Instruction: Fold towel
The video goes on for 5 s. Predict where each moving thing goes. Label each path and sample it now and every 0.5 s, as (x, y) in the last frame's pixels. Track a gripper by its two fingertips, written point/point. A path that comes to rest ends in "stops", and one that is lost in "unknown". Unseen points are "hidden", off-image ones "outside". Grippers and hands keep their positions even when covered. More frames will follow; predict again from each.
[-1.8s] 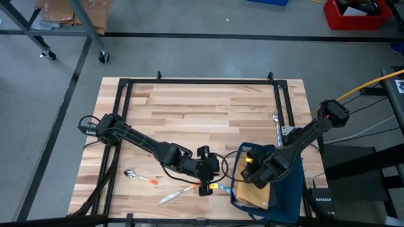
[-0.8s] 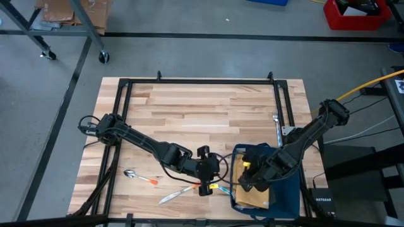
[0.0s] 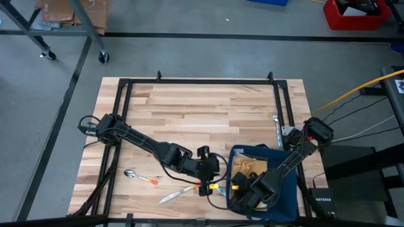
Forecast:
robot's left gripper: (219, 170)/(219, 172) (219, 170)/(219, 172) (219, 170)/(219, 172) (219, 170)/(219, 172) (219, 170)/(219, 172) (219, 170)/(219, 172) (219, 170)/(219, 172) (219, 170)/(219, 172) (217, 159)/(217, 161) (188, 131)/(187, 134) (149, 107)/(148, 110)
robot's right gripper: (236, 195)/(239, 191) (240, 183)/(243, 178) (242, 164)/(245, 159) (236, 164)/(240, 160) (235, 163)/(239, 159) (236, 182)/(239, 177) (232, 198)/(234, 192) (230, 201)/(232, 196) (235, 171)/(238, 165) (255, 150)/(255, 143) (284, 121)/(282, 113)

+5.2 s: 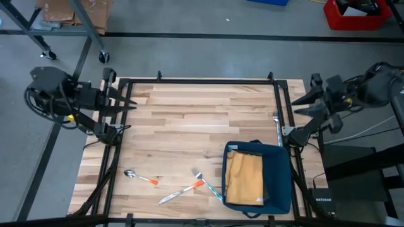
robot's left gripper: (141, 103)/(140, 106) (131, 112)/(131, 115) (144, 127)/(144, 129) (142, 131)/(142, 133) (147, 140)/(146, 142) (153, 144)/(152, 146) (152, 147)/(151, 149) (152, 147)/(151, 149) (153, 145)/(152, 147) (157, 124)/(157, 126) (159, 125)/(160, 126)
robot's right gripper: (291, 114)/(289, 106) (294, 107)/(292, 101) (285, 119)/(282, 114) (280, 130)/(277, 126) (276, 147)/(271, 143) (274, 152)/(269, 148) (273, 153)/(268, 149) (271, 160)/(266, 156) (264, 154)/(261, 148) (254, 141)/(253, 135) (248, 130)/(249, 124)

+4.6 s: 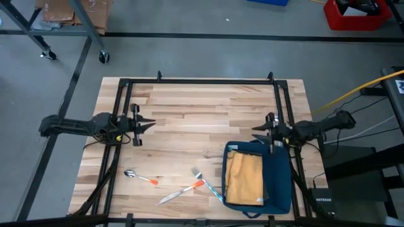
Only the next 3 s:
robot's left gripper: (157, 122)/(157, 124) (160, 125)/(160, 127) (160, 130)/(160, 132) stops

